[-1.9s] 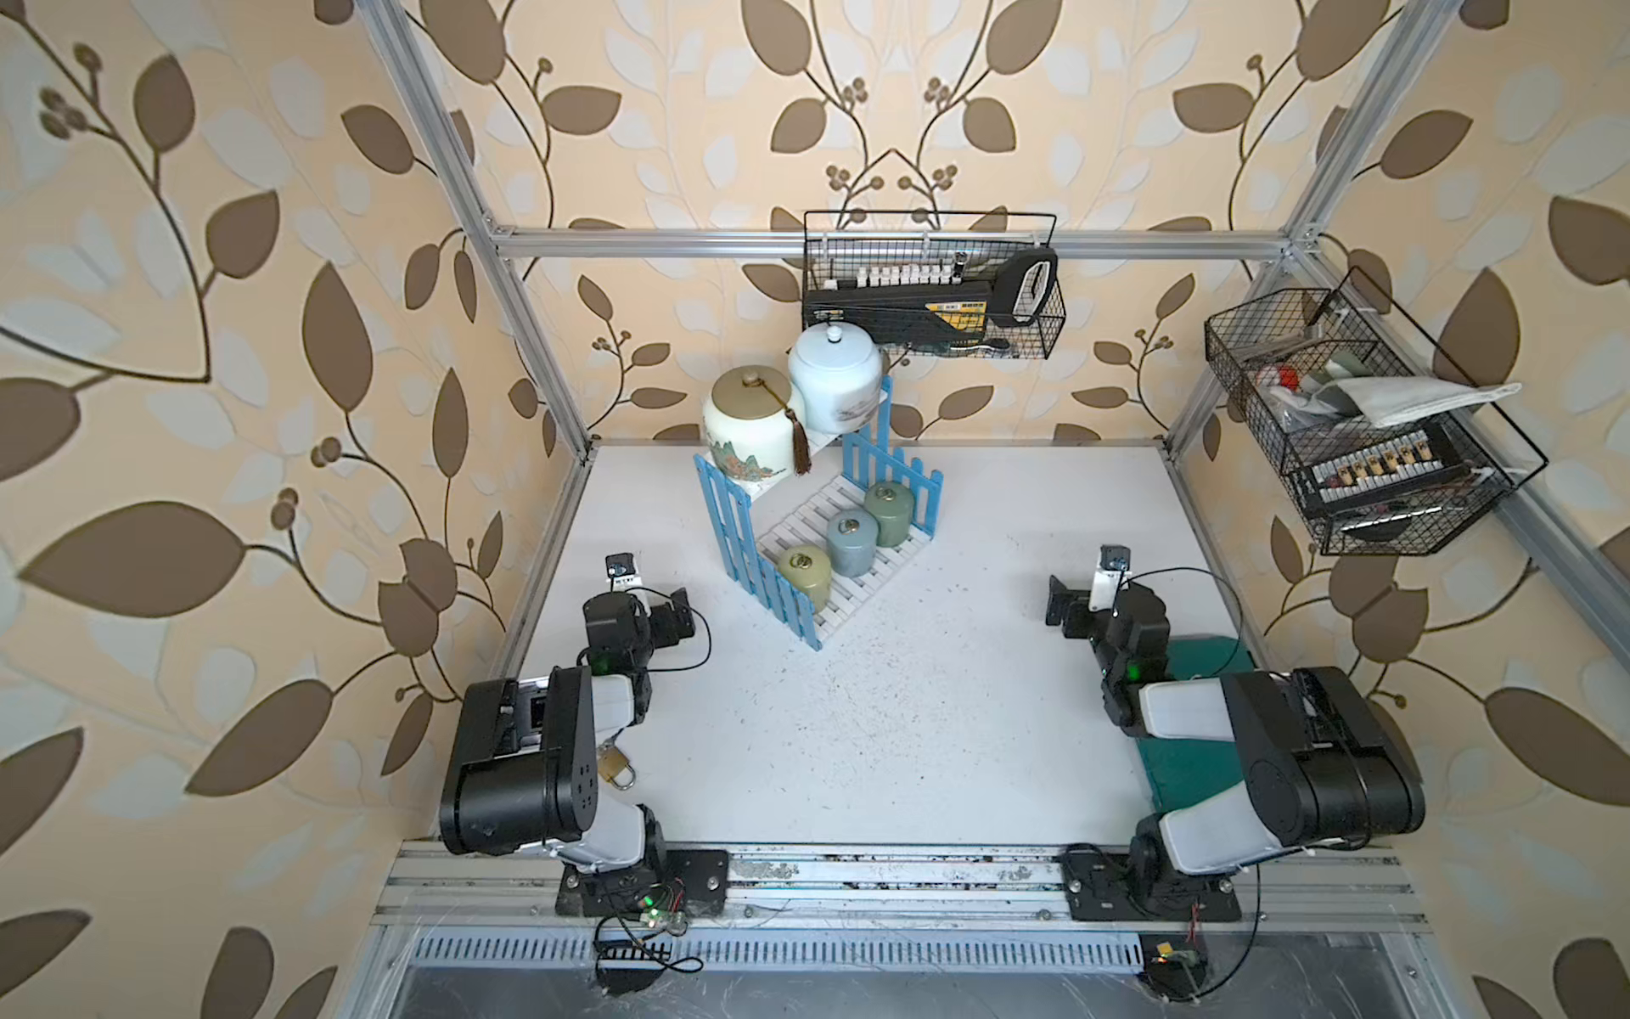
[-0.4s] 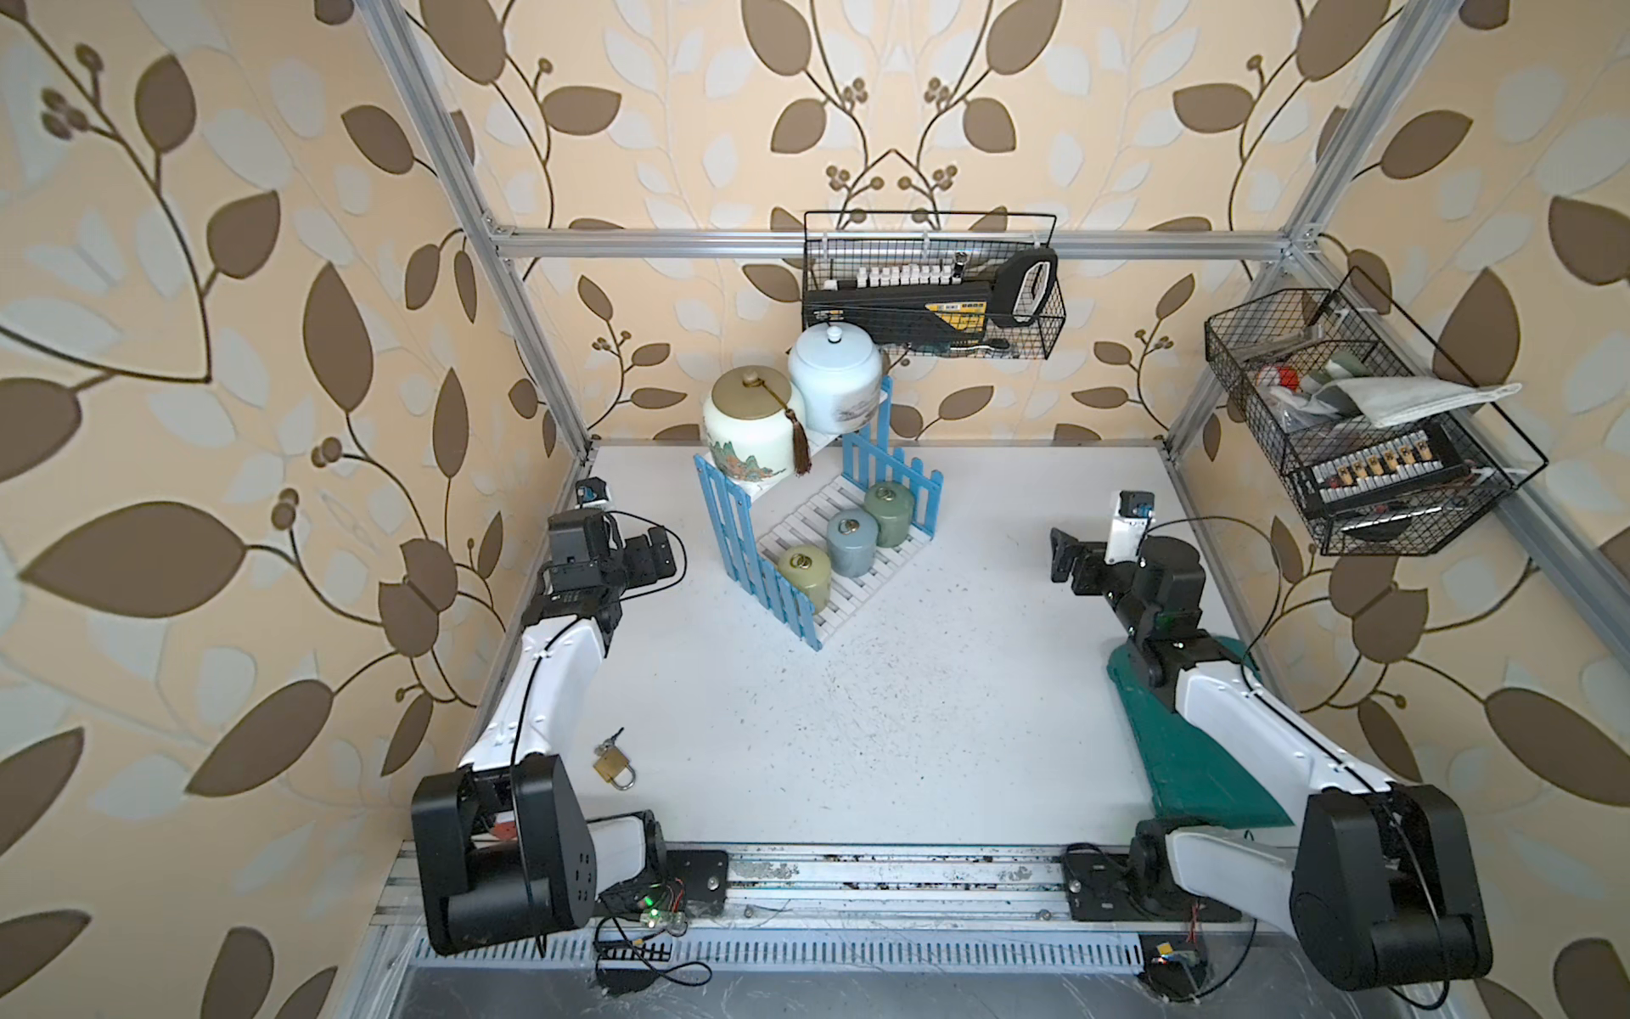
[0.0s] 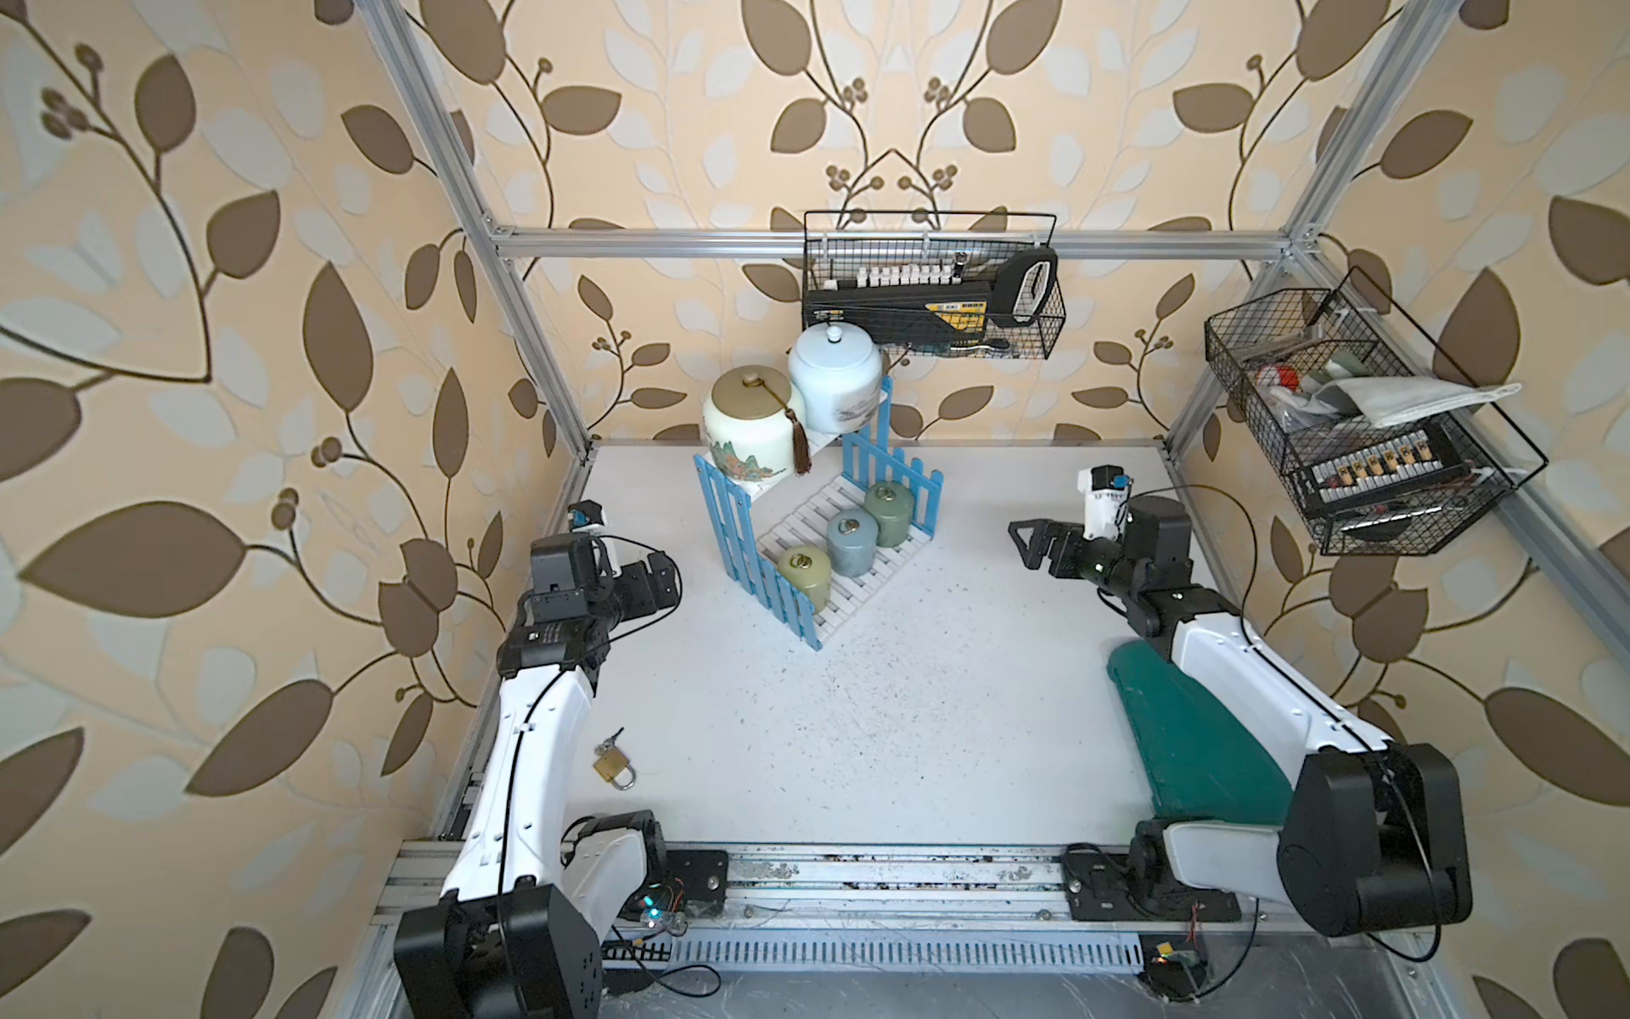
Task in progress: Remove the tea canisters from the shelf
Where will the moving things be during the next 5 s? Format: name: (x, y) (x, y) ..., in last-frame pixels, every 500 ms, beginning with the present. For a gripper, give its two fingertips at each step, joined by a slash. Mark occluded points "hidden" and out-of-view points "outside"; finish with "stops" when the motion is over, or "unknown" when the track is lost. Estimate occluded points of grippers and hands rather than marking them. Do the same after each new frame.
blue and white slatted shelf: (815, 517) (815, 517) (815, 517) (811, 515) (810, 512) (825, 513) (854, 518) (872, 522) stops
large pale blue canister: (835, 377) (835, 377) (835, 377) (834, 377) (837, 380) (857, 387) (894, 399) (918, 411) stops
large cream canister with tassel: (751, 423) (751, 423) (751, 423) (750, 421) (747, 414) (761, 410) (796, 413) (816, 417) stops
small blue canister: (851, 540) (851, 540) (851, 540) (849, 542) (845, 544) (854, 551) (876, 565) stops
small green canister: (886, 512) (886, 512) (886, 512) (886, 514) (886, 519) (900, 531) (928, 550) (942, 567) stops
robot's left gripper: (605, 582)/(671, 565) (631, 601)/(695, 593) (637, 598)/(700, 594) (639, 596)/(701, 593) (639, 595)/(702, 592) (650, 593)/(711, 595) (674, 598)/(731, 607) (726, 593)/(775, 613) (751, 608)/(793, 622) (756, 609)/(778, 615) (754, 597)/(773, 601)
robot's right gripper: (1012, 527)/(1062, 531) (918, 521)/(965, 504) (903, 471)/(946, 457) (904, 472)/(926, 464) (907, 476)/(911, 474) (927, 493)/(932, 492) (958, 516)/(964, 515) (976, 541)/(983, 540) stops

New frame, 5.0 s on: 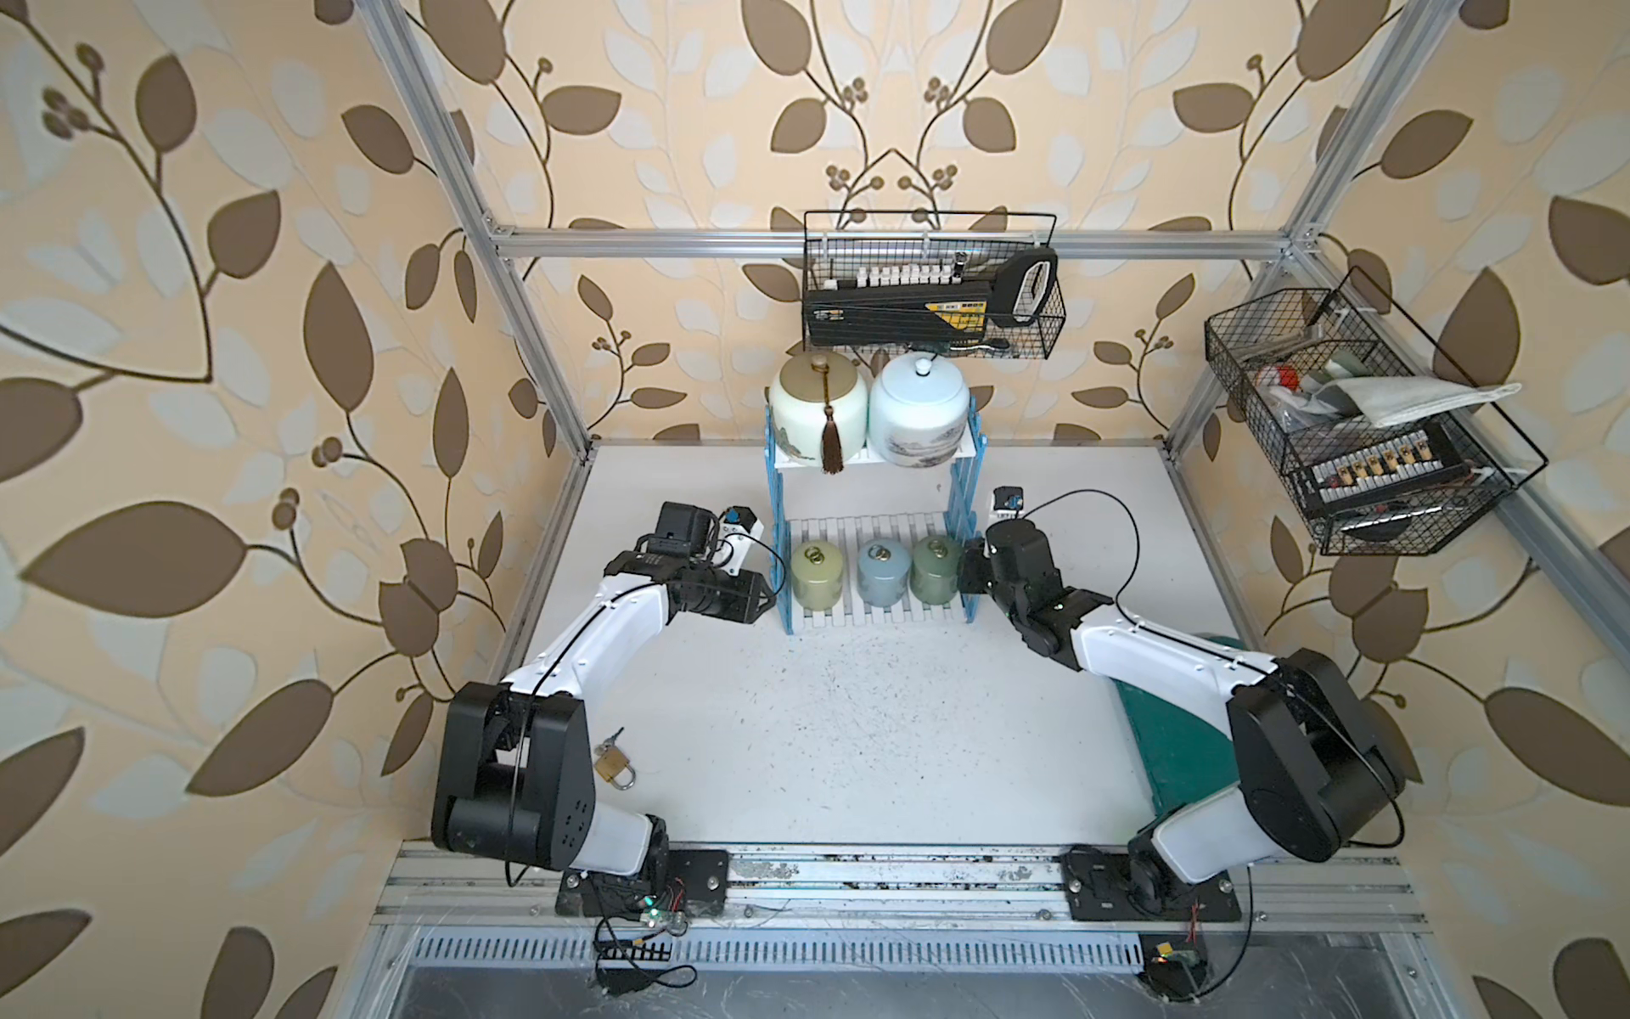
robot's left gripper: (754, 597)/(773, 601) (746, 578)/(766, 581) (744, 593)/(777, 602) (761, 575)/(780, 578) (760, 559)/(779, 561) (714, 554)/(769, 563) (667, 561)/(724, 564) stops
robot's right gripper: (970, 544)/(977, 545) (957, 545)/(978, 547) (955, 543)/(996, 543) (999, 553)/(1062, 554) (994, 559)/(1051, 558) (953, 448)/(1016, 431) (918, 365)/(980, 347) (888, 347)/(930, 333) (892, 352)/(912, 345) (901, 349)/(911, 346) (904, 369)/(913, 365)

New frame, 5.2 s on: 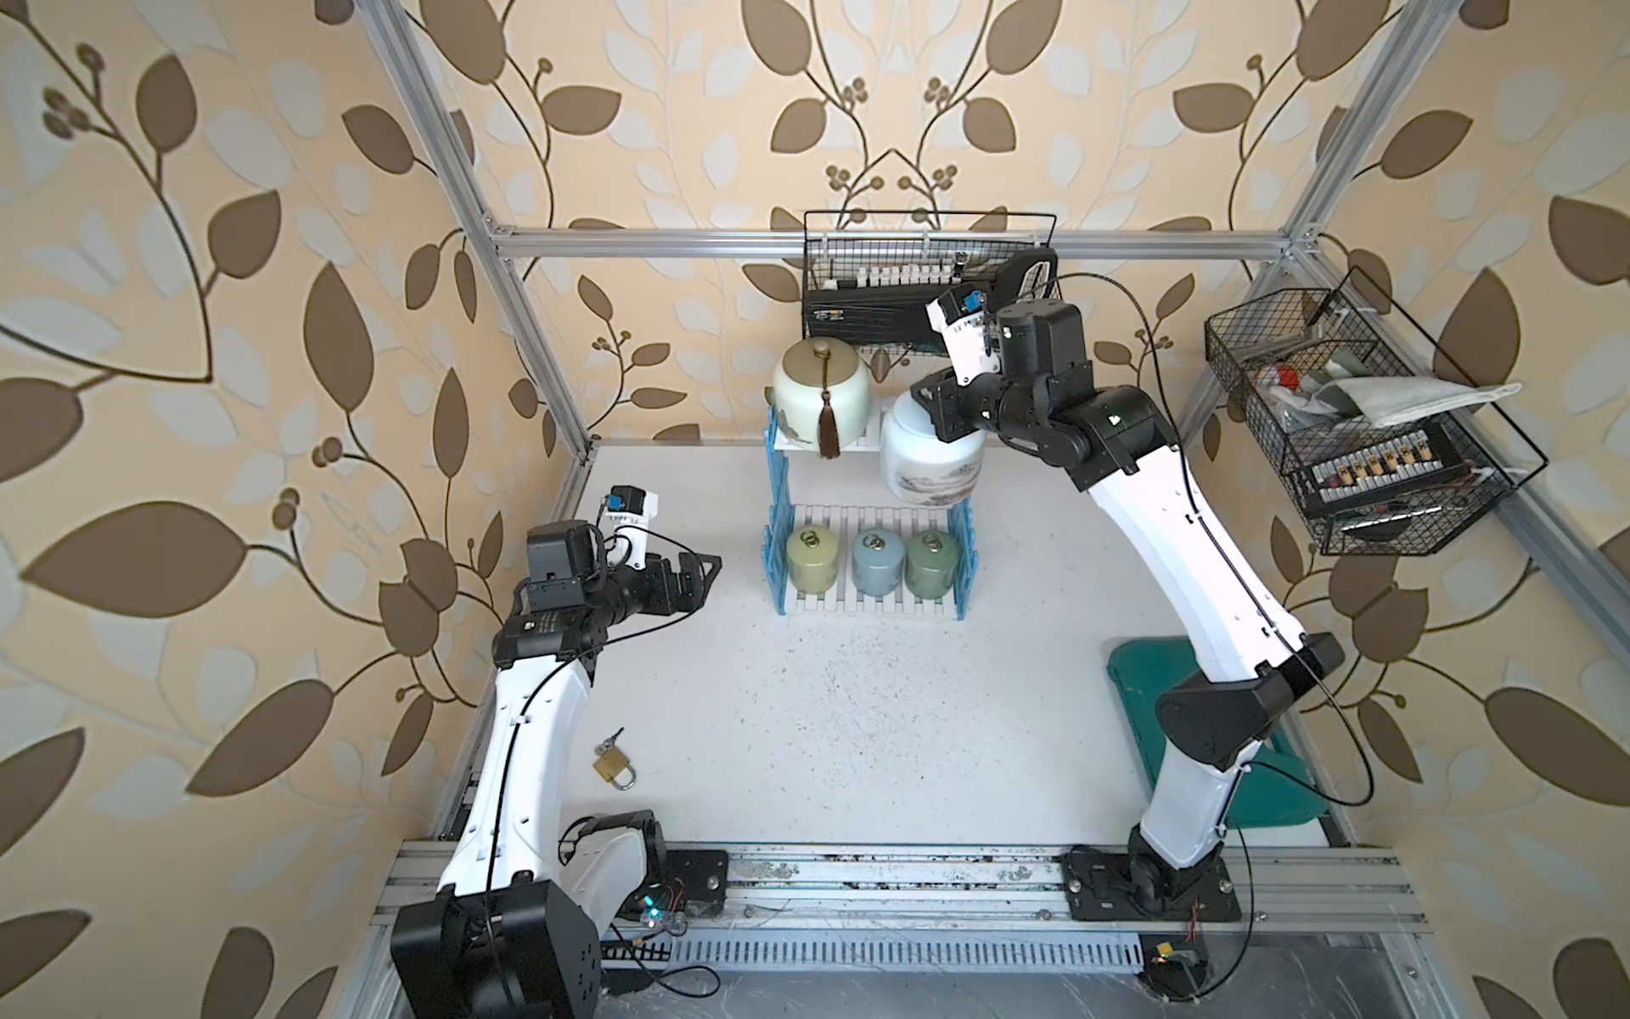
large pale blue canister: (932, 446) (985, 499) (1026, 583) (1039, 657) (1039, 691) stops
robot's left gripper: (661, 559)/(718, 562) (660, 559)/(717, 562) (657, 562)/(713, 562) (646, 562)/(703, 560) (643, 563)/(700, 560) (646, 564)/(702, 560) (647, 564)/(703, 560) (640, 542)/(697, 540) (640, 452)/(701, 458) (703, 376)/(762, 395) (740, 336)/(797, 359)
robot's right gripper: (917, 387)/(926, 383) (973, 433)/(983, 429) (1017, 524)/(1027, 519) (1026, 609)/(1035, 605) (1028, 647)/(1037, 644) (1031, 646)/(1040, 644) (1040, 650)/(1052, 648) (1022, 627)/(1071, 617) (1025, 609)/(1094, 589) (1044, 631)/(1115, 607) (1048, 635)/(1119, 613)

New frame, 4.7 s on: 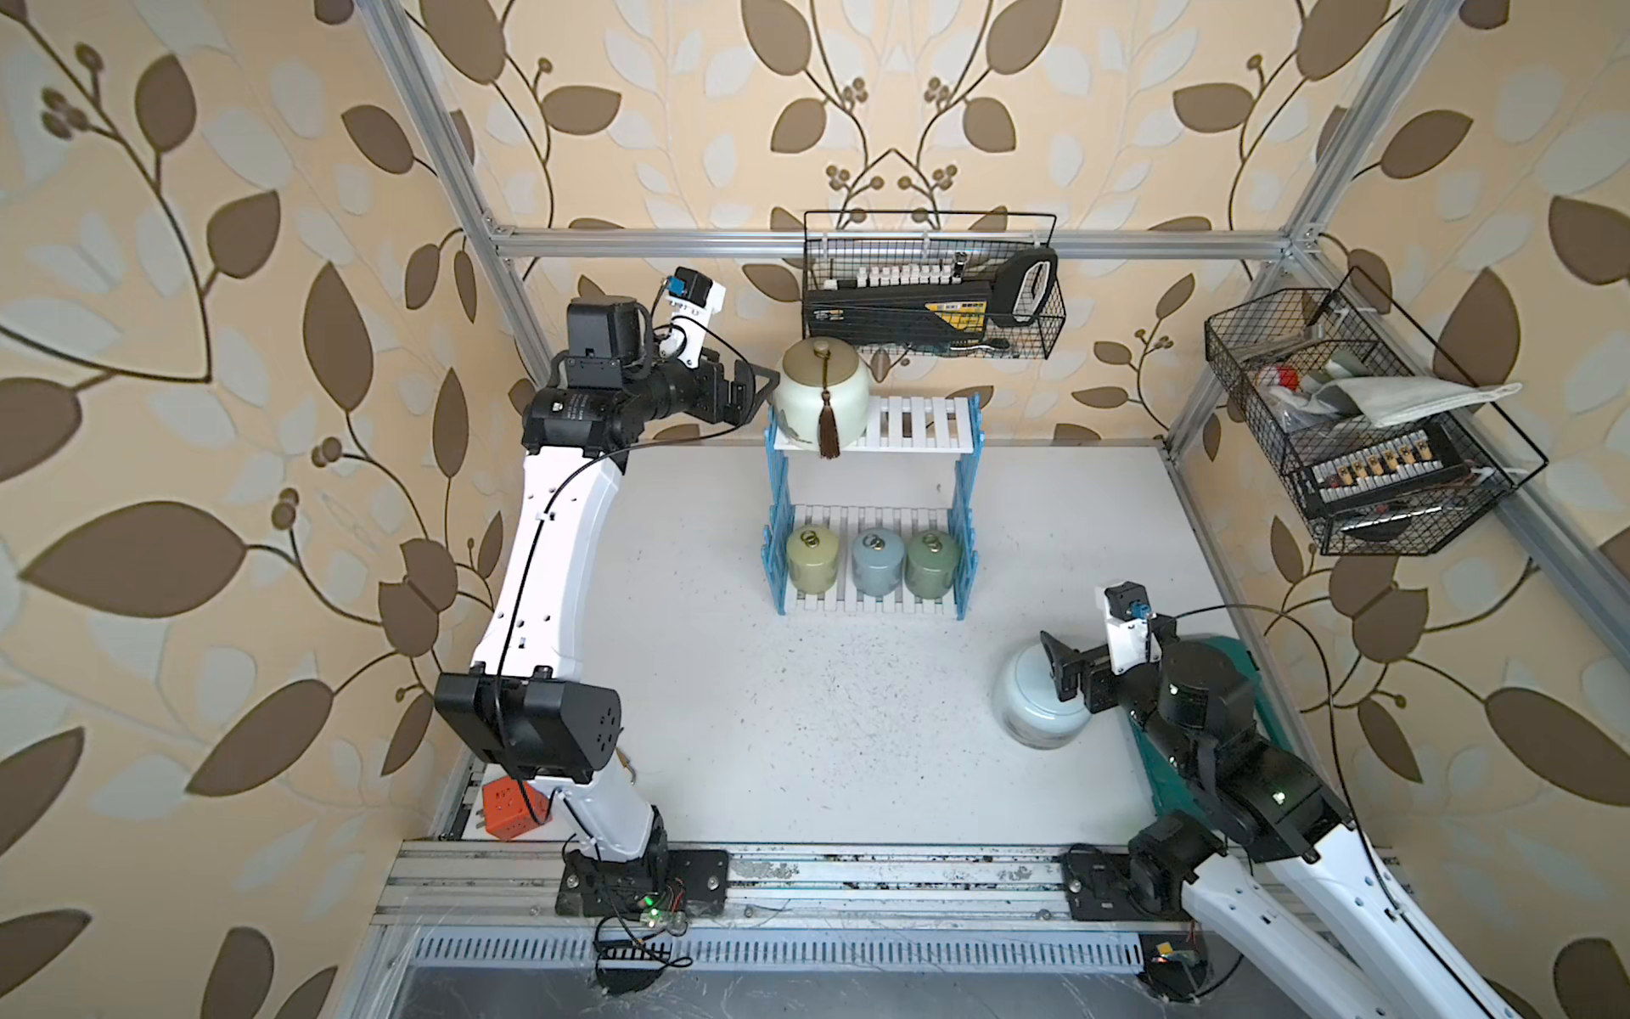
large cream canister with tassel: (820, 390) (820, 390) (820, 390) (820, 390) (820, 390) (821, 392) (824, 396) (852, 452) (875, 538) (883, 584) (899, 623)
robot's left gripper: (720, 358)/(777, 378) (759, 337)/(814, 362) (793, 328)/(843, 360) (813, 330)/(841, 350) (824, 339)/(834, 345) (822, 333)/(831, 340) (828, 334)/(837, 340) (858, 372)/(866, 382) (894, 494)/(899, 505) (896, 540)/(901, 551) (929, 582)/(933, 594)
robot's right gripper: (1044, 635)/(1115, 611) (1050, 633)/(1123, 611) (1055, 630)/(1129, 609) (1056, 631)/(1130, 610) (1058, 631)/(1132, 610) (1061, 629)/(1136, 610) (1064, 628)/(1140, 609) (1070, 626)/(1147, 608) stops

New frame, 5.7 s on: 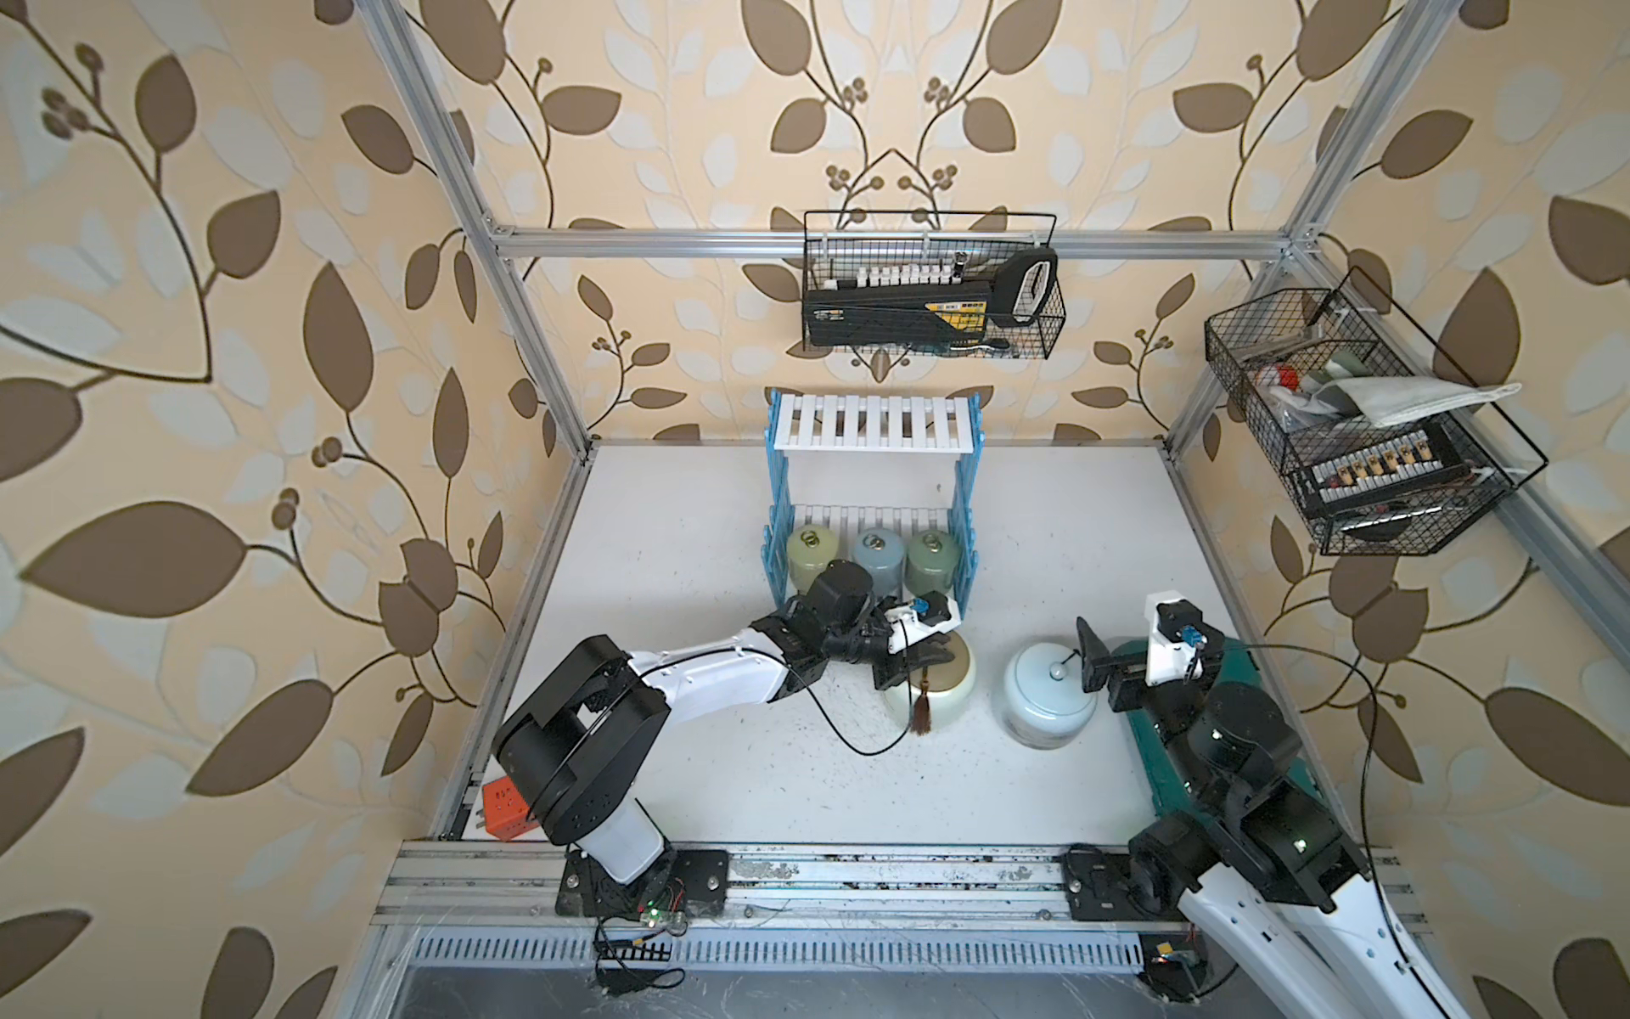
robot's left gripper: (949, 641)/(951, 654) (955, 650)/(957, 662) (956, 625)/(967, 684) (946, 620)/(957, 694) (875, 601)/(892, 670) (802, 585)/(832, 651) (757, 605)/(797, 660) (728, 596)/(777, 645) (680, 599)/(741, 628) (653, 598)/(718, 609) (649, 597)/(714, 606)
robot's right gripper: (1080, 621)/(1160, 606) (1083, 621)/(1163, 607) (1084, 620)/(1165, 607) (1082, 620)/(1162, 607) (1053, 624)/(1127, 601) (1013, 601)/(1077, 567) (940, 590)/(994, 546) (880, 581)/(927, 537) (849, 568)/(891, 524) stops

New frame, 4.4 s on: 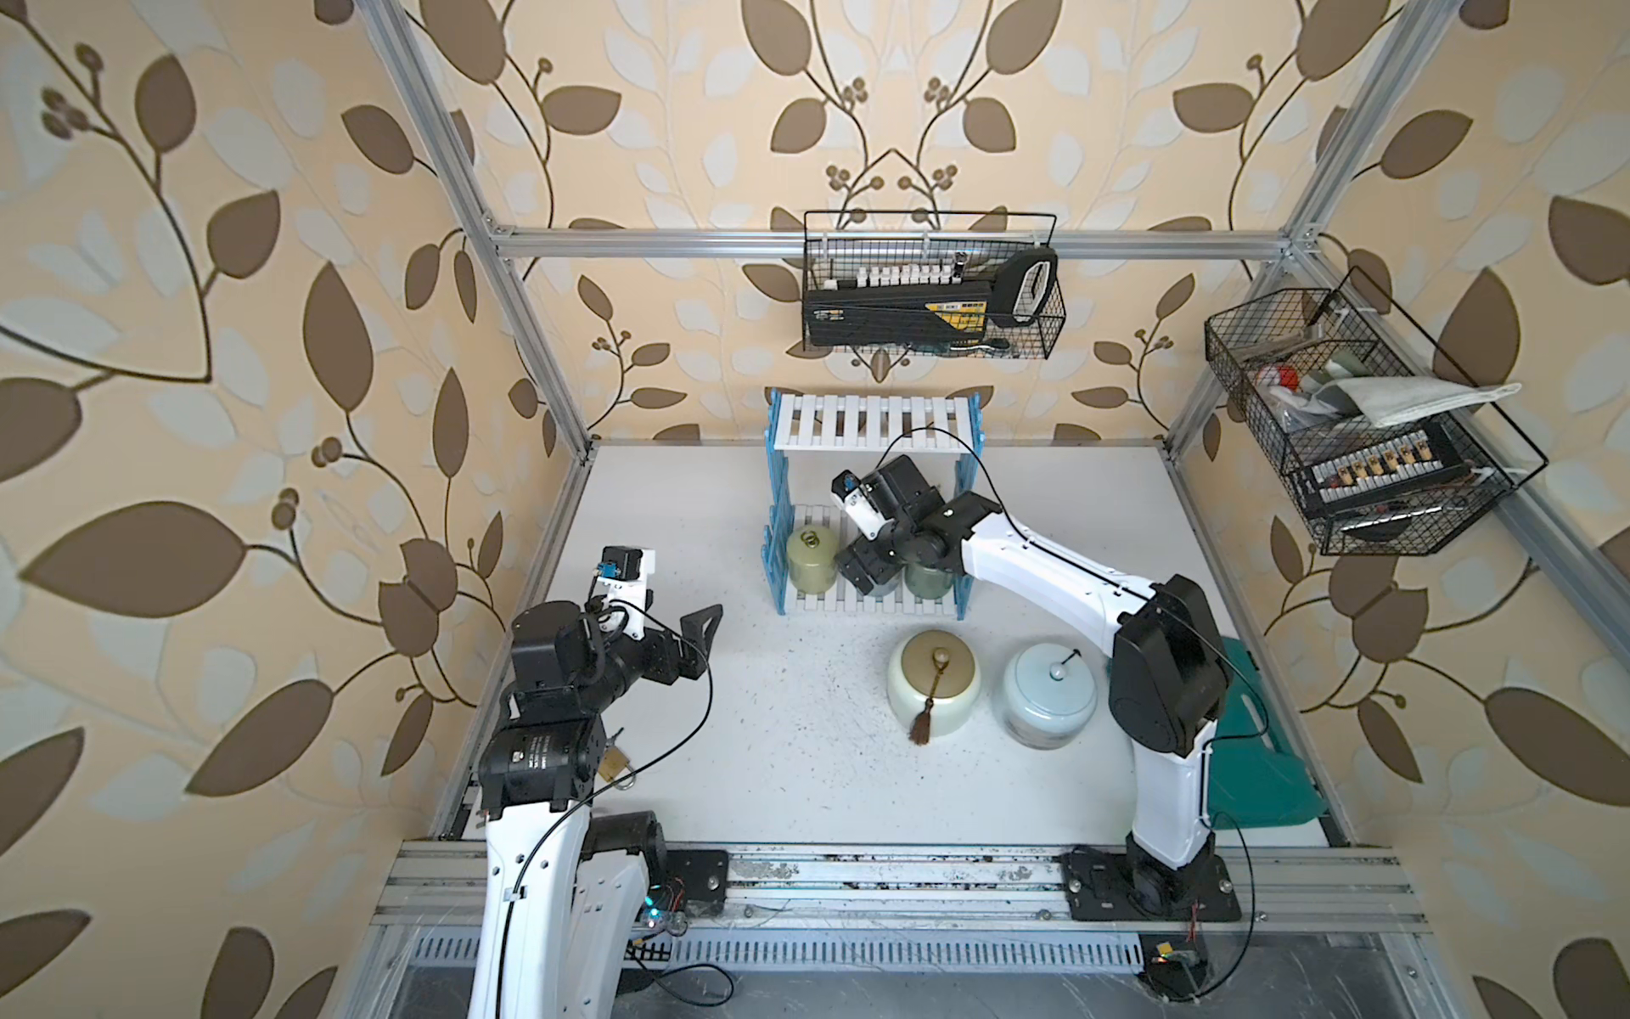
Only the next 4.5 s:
small blue canister: (876, 560) (876, 560) (876, 560) (873, 568) (869, 576) (862, 591) (842, 629) (827, 668) (825, 681) (825, 684)
robot's right gripper: (843, 569)/(888, 530) (843, 564)/(890, 529) (850, 557)/(898, 526) (849, 568)/(893, 539) (849, 568)/(888, 544) (842, 590)/(880, 562) (828, 612)/(866, 577) (803, 674)/(836, 631) (808, 690)/(840, 647) (809, 693)/(841, 650)

